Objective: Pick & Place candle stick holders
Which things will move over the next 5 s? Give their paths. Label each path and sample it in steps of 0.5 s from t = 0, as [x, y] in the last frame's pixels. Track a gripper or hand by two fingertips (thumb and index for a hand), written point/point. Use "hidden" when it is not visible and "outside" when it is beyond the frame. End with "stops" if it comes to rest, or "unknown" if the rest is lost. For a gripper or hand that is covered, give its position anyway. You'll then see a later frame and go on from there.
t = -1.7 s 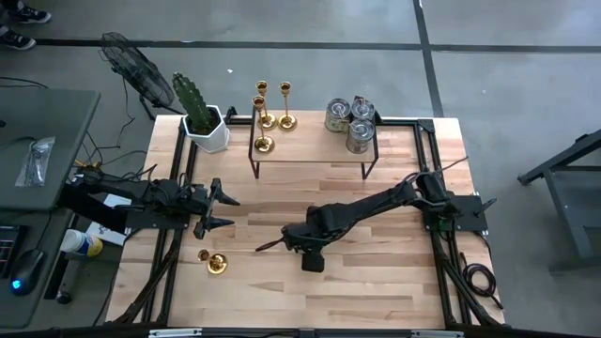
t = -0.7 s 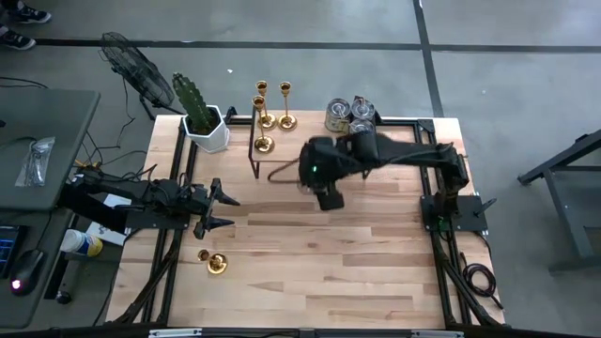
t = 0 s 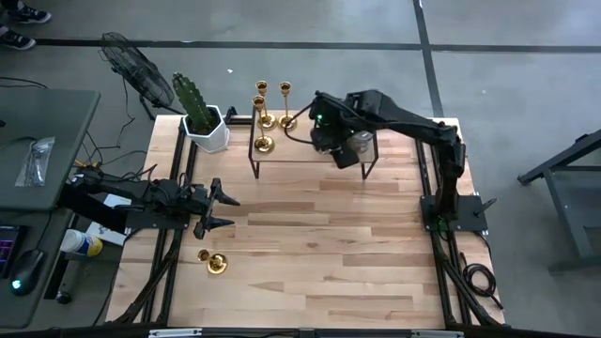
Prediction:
human hand: outside outside [348, 336]/[406, 315] [347, 332]/[403, 309] [350, 331]/[407, 311] [355, 329]/[407, 324] [360, 326]/[399, 336] [357, 329]/[396, 336] outside outside outside
robot's right gripper: [329, 152]/[322, 129] [336, 151]/[323, 131] [340, 148]/[326, 131] [341, 148]/[327, 131] [340, 148]/[327, 130] [338, 149]/[327, 128] [335, 145]/[329, 122] [332, 147]/[326, 123] [329, 145]/[324, 119] [313, 152]/[313, 127] [307, 177]/[310, 154]

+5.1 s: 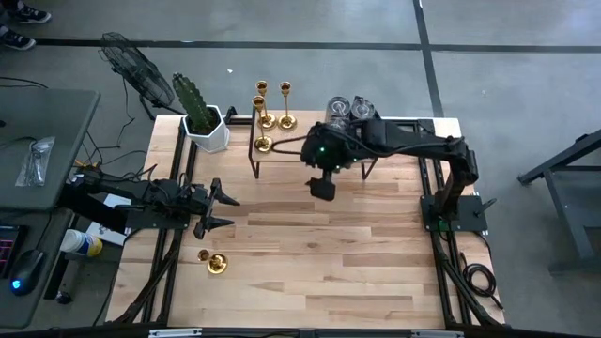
robot's right gripper: [307, 182]/[310, 159] [310, 203]/[317, 181] [327, 216]/[335, 199] [339, 226]/[340, 208] [359, 212]/[358, 202] [368, 213]/[368, 212] [372, 210]/[372, 210] [379, 205]/[379, 205] stops

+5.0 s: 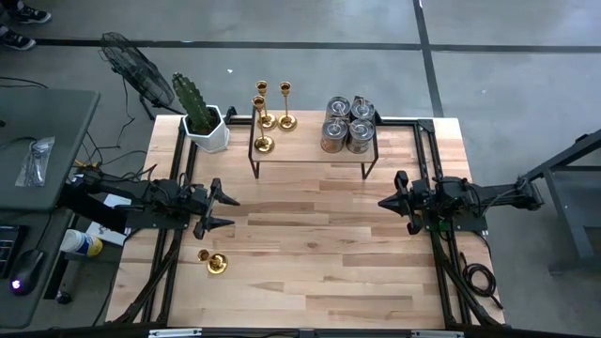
robot's left gripper: [239, 207]/[234, 223] [238, 210]/[232, 225] [229, 201]/[224, 217] [212, 223]/[199, 237] [206, 230]/[194, 243] [203, 237]/[193, 250] [207, 240]/[197, 255] [210, 248]/[201, 266] [215, 252]/[208, 269] [215, 256]/[212, 267] [213, 262]/[213, 264]

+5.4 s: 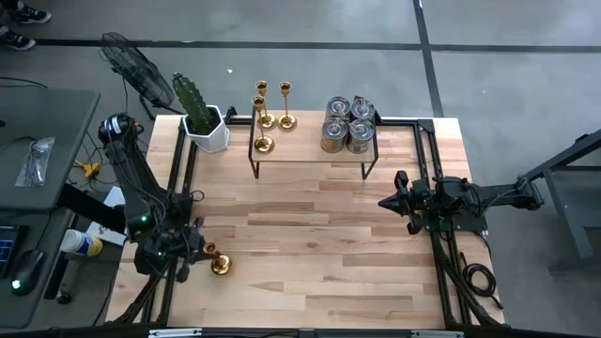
gold candlestick holder: [218, 259] [244, 231] [286, 205] [297, 177] [303, 154] [294, 147] [290, 146] [288, 140] stops
robot's left gripper: [219, 256]/[219, 257] [245, 227]/[245, 228] [286, 199]/[287, 200] [312, 171]/[313, 172] [303, 143]/[304, 143] [290, 131]/[291, 132] [286, 133]/[286, 134] stops

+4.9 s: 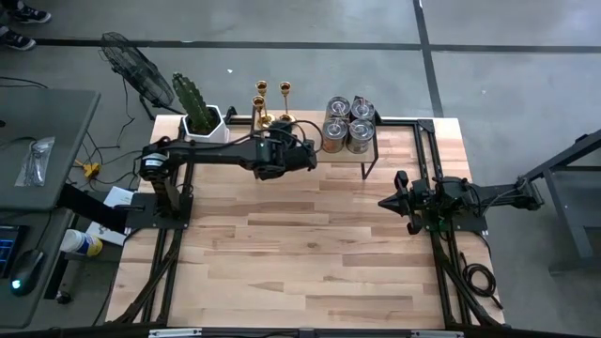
robot's left gripper: [284, 129]/[286, 130] [281, 126]/[290, 127] [282, 130]/[296, 133] [279, 138]/[293, 143] [255, 144]/[270, 151] [231, 155]/[244, 163] [248, 192]/[251, 205] [254, 190]/[253, 202] [243, 199]/[242, 200] [236, 204]/[236, 204] [237, 205]/[237, 205]

